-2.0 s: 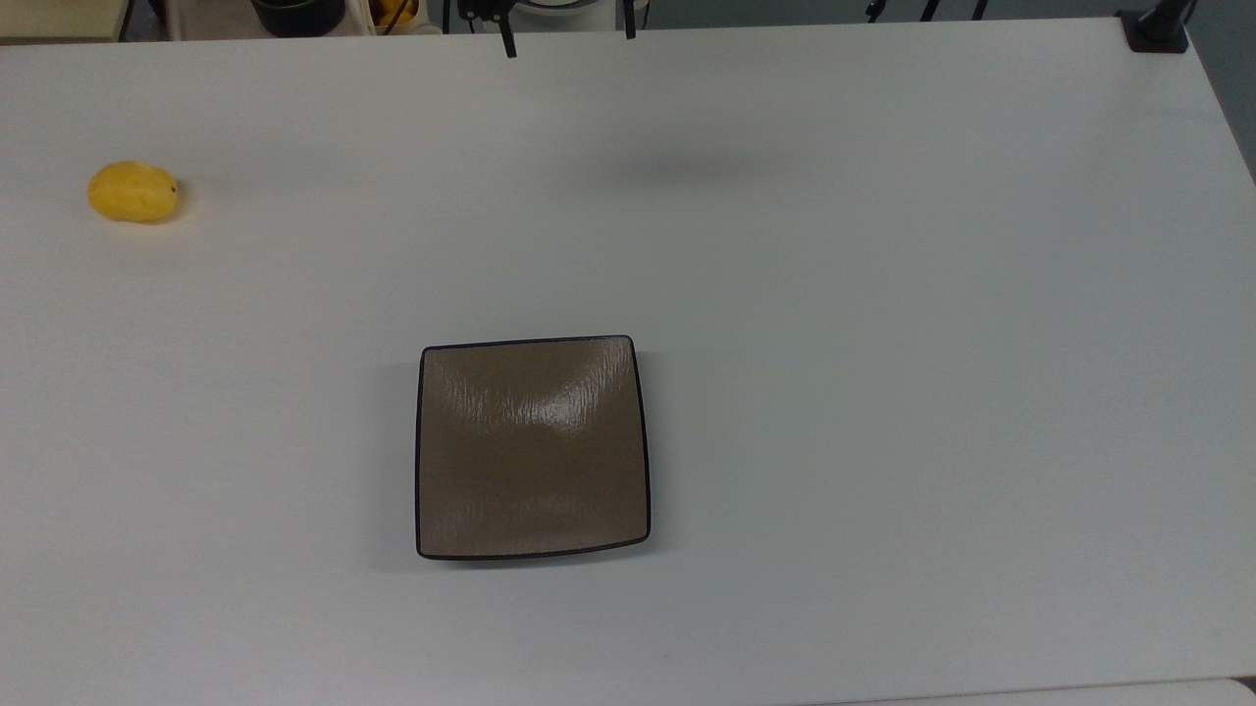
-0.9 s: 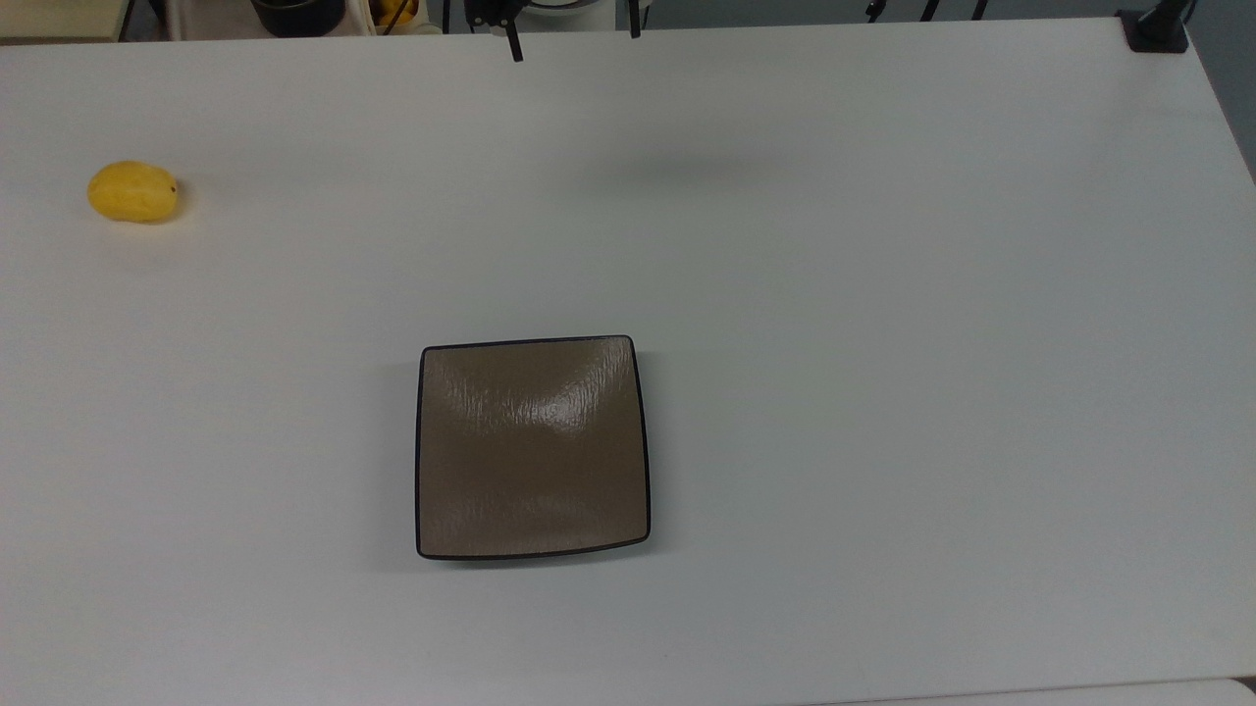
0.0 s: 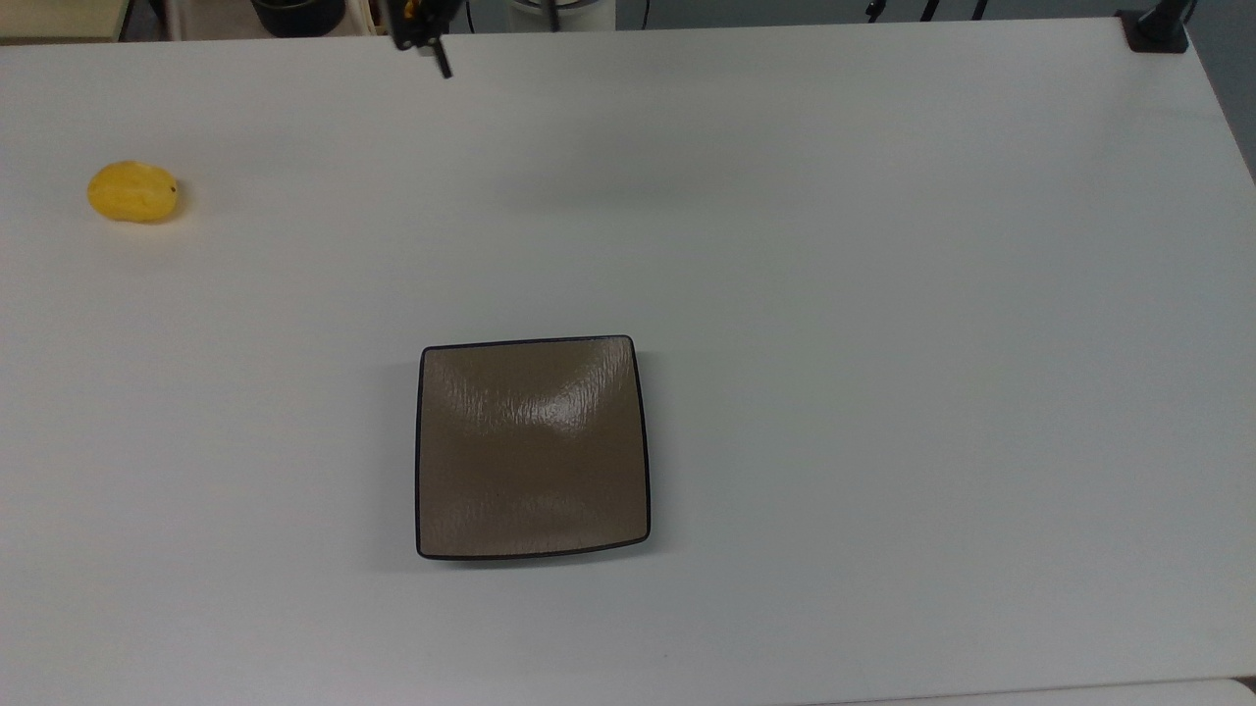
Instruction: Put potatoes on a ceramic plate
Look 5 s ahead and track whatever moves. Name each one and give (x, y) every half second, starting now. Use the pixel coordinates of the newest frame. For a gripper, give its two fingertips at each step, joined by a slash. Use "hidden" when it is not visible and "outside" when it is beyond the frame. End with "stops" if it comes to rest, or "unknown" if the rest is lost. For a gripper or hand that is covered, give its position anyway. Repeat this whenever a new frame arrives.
yellow potato: (135, 192) (135, 192) (135, 192) (135, 192) (135, 192) (135, 192) (135, 192) (136, 190) (138, 181) (136, 165) (160, 129)
gripper: (446, 70)/(543, 28) (297, 64)/(379, 4) (173, 39)/outside (73, 101)/(123, 34) (71, 150)/(93, 81) (90, 179)/(109, 112) (103, 201)/(122, 137) (115, 215)/(133, 154) (121, 209)/(133, 168) (117, 191)/(132, 149) (138, 156)/(172, 112)

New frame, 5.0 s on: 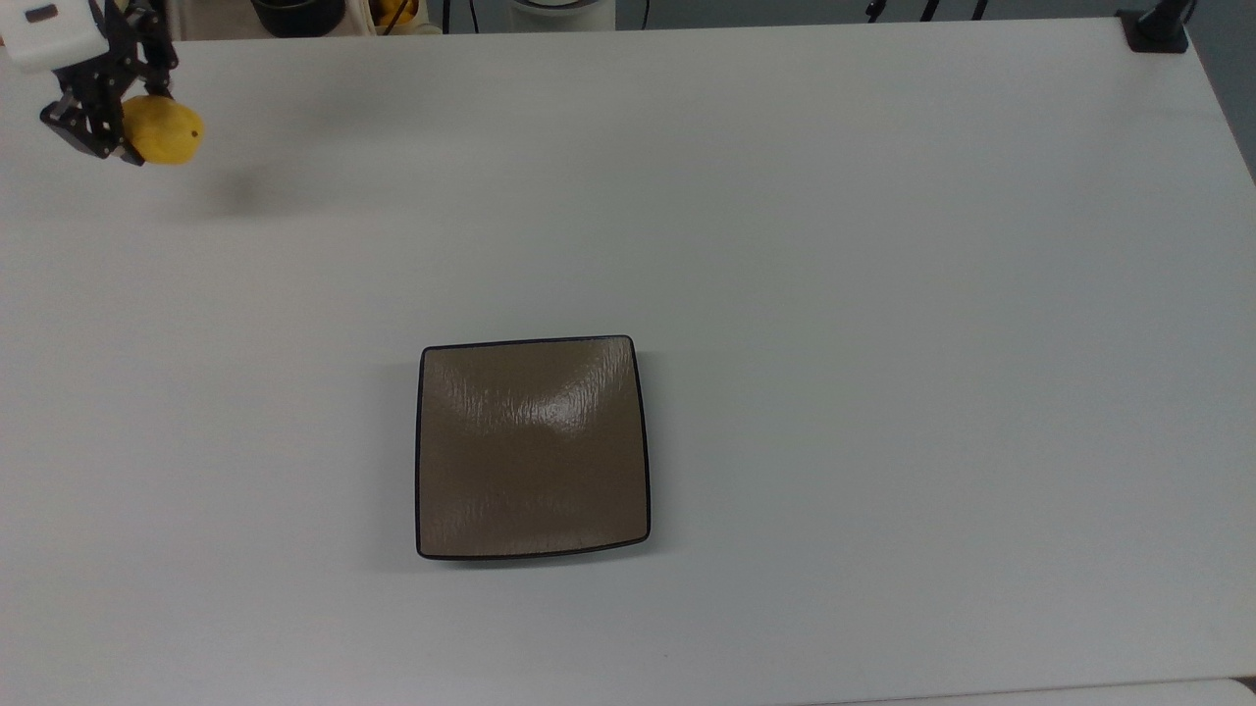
yellow potato: (159, 129) (279, 141) (398, 185) (472, 293) (503, 384) (506, 433) stops
gripper: (138, 156)/(172, 112) (251, 162)/(309, 130) (373, 197)/(441, 182) (446, 294)/(517, 290) (477, 392)/(542, 389) (482, 437)/(543, 436) (488, 443)/(556, 442) (476, 438)/(571, 434) (449, 317)/(552, 313) (428, 58)/(540, 58) outside

